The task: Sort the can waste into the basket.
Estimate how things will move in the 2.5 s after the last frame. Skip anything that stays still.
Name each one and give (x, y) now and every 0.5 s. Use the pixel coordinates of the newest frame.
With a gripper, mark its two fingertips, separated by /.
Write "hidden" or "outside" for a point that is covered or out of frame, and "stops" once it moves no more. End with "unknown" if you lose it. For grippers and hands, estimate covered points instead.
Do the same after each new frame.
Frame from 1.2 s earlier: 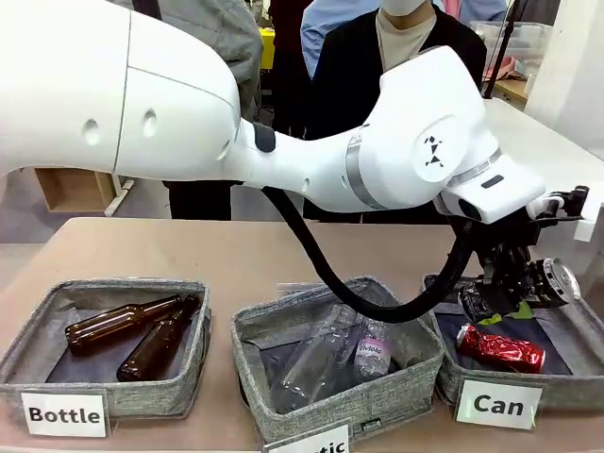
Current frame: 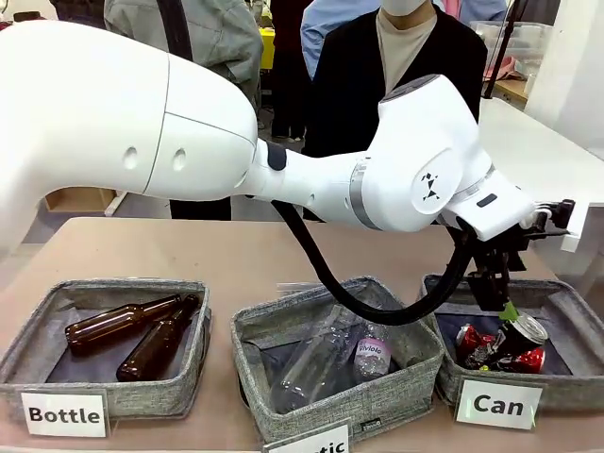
black patterned can: (505, 345) (528, 363) stops
crushed red can: (500, 351) (501, 339) stops
robot's left gripper: (516, 316)/(528, 273) (506, 303)/(513, 260) (419, 252)/(418, 218) (265, 180)/(265, 172) (109, 206)/(129, 220) (120, 208)/(138, 220)
robot's right gripper: outside outside (587, 277)/(594, 230) (474, 258)/(475, 215) (433, 230)/(439, 189) (432, 240)/(436, 199)

